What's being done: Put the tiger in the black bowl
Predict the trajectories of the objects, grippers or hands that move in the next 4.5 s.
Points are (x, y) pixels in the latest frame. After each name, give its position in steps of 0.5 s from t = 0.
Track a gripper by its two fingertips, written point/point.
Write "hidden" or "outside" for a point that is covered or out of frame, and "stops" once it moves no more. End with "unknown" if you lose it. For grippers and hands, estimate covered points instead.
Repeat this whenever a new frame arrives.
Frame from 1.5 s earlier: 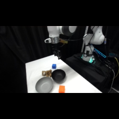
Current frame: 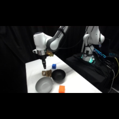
tiger plush toy: (47, 73) (47, 73) (47, 72) (46, 70) (45, 67) (50, 64) (56, 65) (58, 70) (59, 74) (59, 76)
gripper: (44, 64)/(45, 68) (46, 69)/(47, 74) (46, 72)/(46, 75) (45, 73)/(45, 73) (44, 68)/(44, 69) (49, 63)/(49, 64) (57, 66)/(57, 66) (59, 70)/(59, 71) (56, 71)/(58, 75) (52, 68)/(56, 73)

